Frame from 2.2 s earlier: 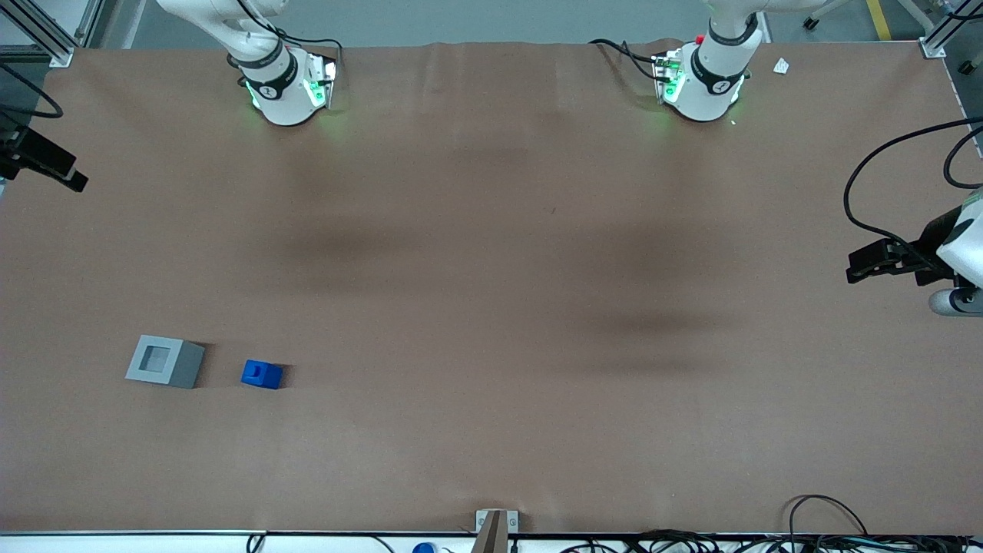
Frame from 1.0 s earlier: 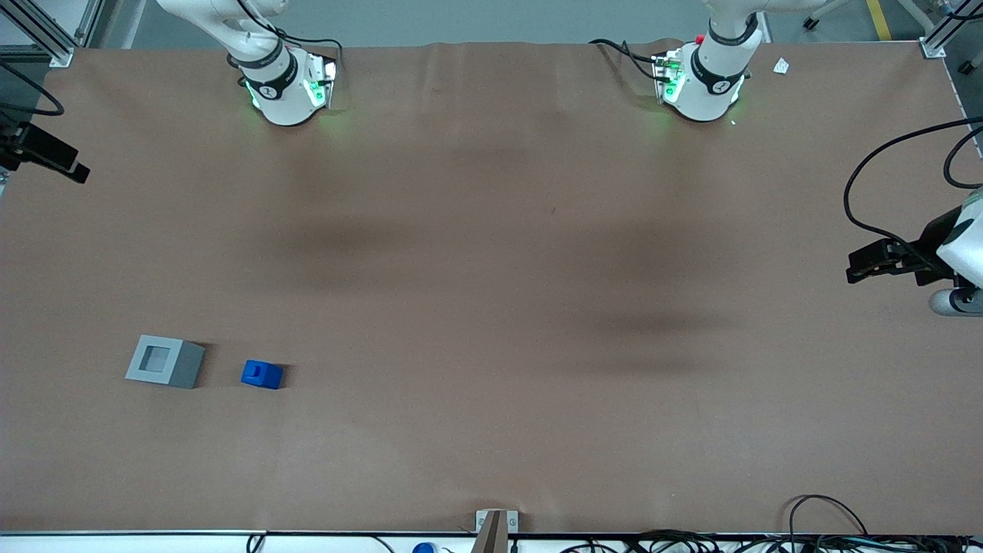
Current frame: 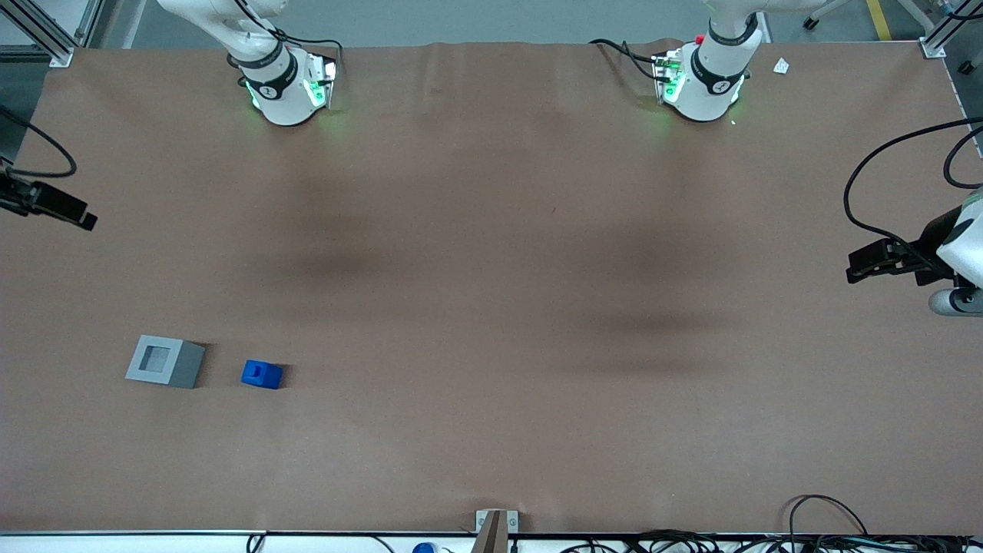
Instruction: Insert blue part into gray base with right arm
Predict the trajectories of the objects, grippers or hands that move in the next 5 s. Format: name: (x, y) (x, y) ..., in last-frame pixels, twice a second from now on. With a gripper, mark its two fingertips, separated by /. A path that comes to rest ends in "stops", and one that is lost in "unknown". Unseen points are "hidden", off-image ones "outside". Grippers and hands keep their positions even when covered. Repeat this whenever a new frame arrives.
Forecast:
blue block part: (263, 373) (263, 373) (263, 373) (263, 373) (263, 373) (263, 373) (263, 373) (262, 373) (258, 372) (230, 368) (173, 365)
gripper: (37, 214)/(95, 226) (96, 269)/(149, 279) (159, 311)/(206, 320) (203, 346)/(245, 358) (216, 350)/(256, 362) (231, 358)/(272, 366) (237, 367)/(279, 371) (240, 367)/(272, 371) (246, 368)/(268, 371) (206, 363)/(229, 367) (123, 360)/(147, 364)

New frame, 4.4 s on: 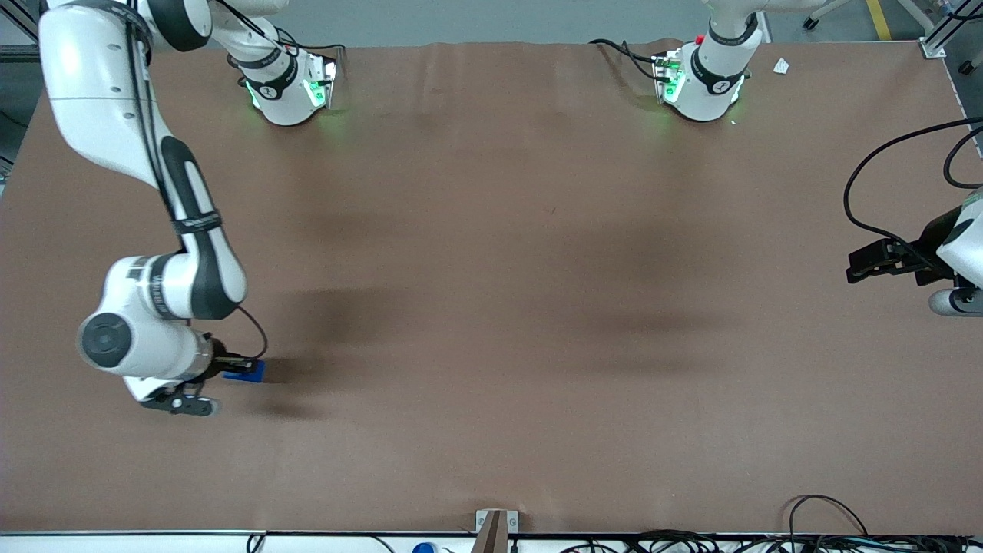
blue block part: (244, 369) (187, 365) (137, 362) (144, 358) stops
gripper: (231, 363)/(253, 366) (136, 361)/(160, 366) (118, 355)/(142, 359) (124, 353)/(148, 356) (124, 345)/(147, 348) (124, 351)/(147, 354) (125, 352)/(147, 356) (119, 348)/(140, 353) (122, 349)/(143, 353) (132, 348)/(154, 352) (132, 348)/(154, 352)

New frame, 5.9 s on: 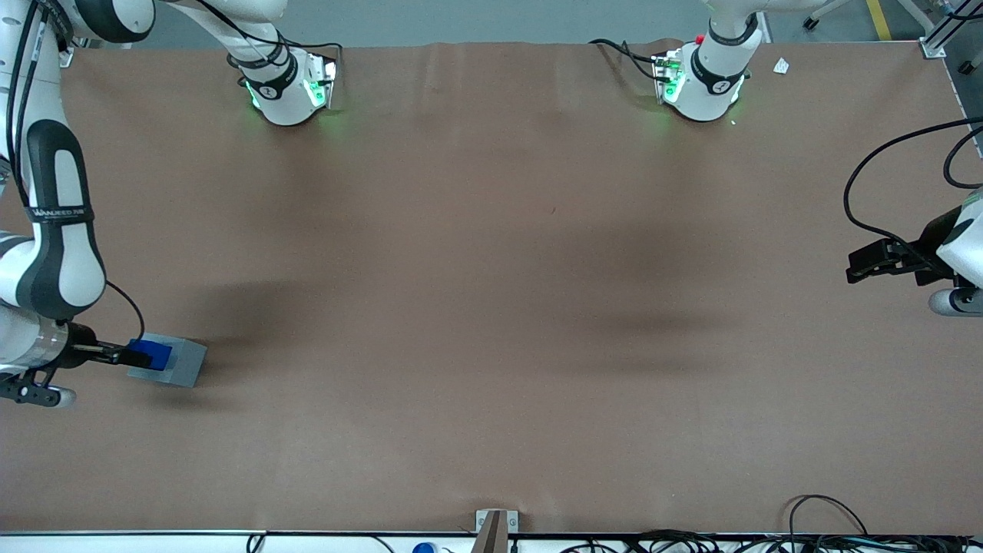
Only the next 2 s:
gripper: (107, 353)/(148, 361) (60, 337)/(106, 345) (34, 303)/(87, 310) (14, 238)/(76, 246) (3, 219)/(67, 227)

